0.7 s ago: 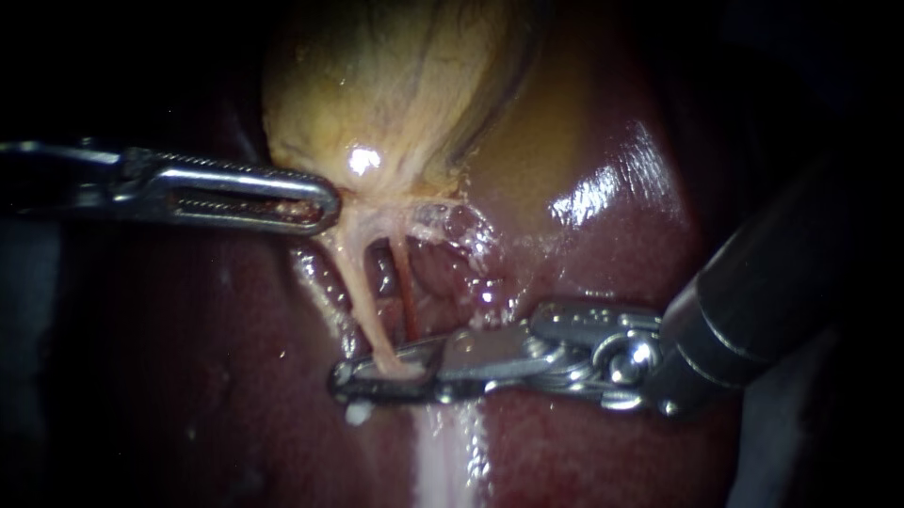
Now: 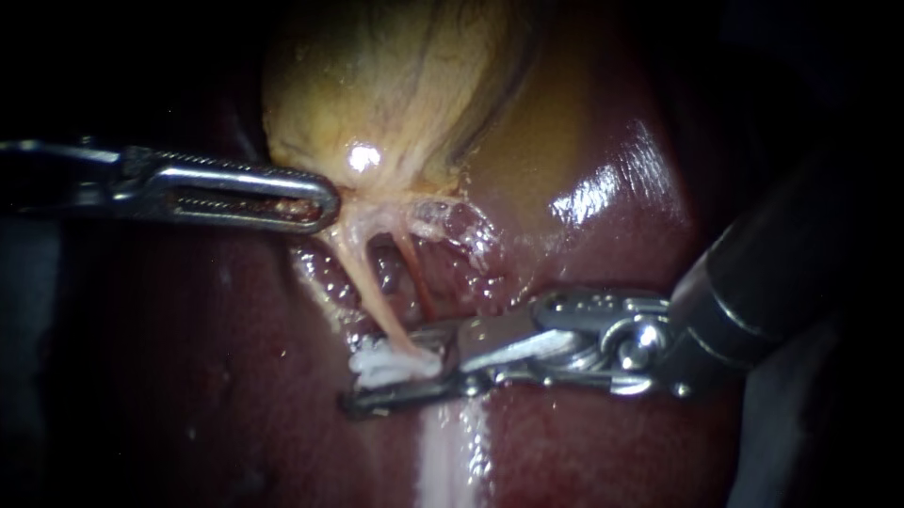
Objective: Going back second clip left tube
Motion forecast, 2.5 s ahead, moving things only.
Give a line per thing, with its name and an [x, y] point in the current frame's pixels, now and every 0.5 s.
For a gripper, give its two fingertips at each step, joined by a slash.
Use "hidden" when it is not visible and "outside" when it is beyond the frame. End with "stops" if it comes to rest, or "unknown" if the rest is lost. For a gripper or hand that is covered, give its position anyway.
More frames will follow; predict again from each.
pale cystic duct tube: [370, 294] [367, 294] [367, 294] [372, 294] [392, 294] [418, 298]
left gripper: [338, 198]/[335, 212] [338, 198]/[335, 212] [336, 198]/[333, 212] [342, 196]/[339, 210] [373, 191]/[370, 206] [415, 196]/[411, 210]
right gripper: [357, 347]/[343, 406] [373, 336]/[353, 398] [432, 296]/[427, 376] [510, 249]/[511, 339] [532, 243]/[533, 338] [534, 243]/[538, 341]

